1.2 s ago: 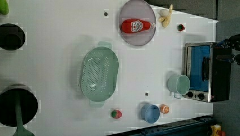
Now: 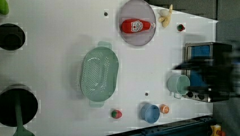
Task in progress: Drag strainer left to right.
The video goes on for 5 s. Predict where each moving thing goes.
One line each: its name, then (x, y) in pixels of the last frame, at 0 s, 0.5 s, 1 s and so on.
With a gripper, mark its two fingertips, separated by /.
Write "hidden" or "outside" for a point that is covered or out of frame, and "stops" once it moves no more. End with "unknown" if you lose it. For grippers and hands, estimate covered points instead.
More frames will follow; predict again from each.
green oval strainer: (99, 74) (99, 74) (99, 74) (102, 76) (106, 77) (114, 75) (126, 74) (141, 71) (152, 71) (157, 72) (160, 73)
black robot gripper: (172, 69)/(185, 89) (119, 78)/(129, 98) (102, 77)/(107, 96) (100, 73)/(104, 91) (106, 70)/(109, 86) (115, 67)/(117, 84) (129, 67)/(130, 83) (144, 64)/(144, 79) (154, 65)/(155, 80) (157, 67)/(159, 82) (159, 70)/(163, 84)

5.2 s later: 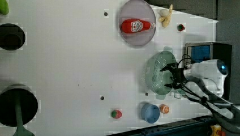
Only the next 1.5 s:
black robot gripper: (160, 71)/(164, 85) (202, 52)/(207, 69) (238, 48)/(236, 65) (236, 47)/(233, 64)

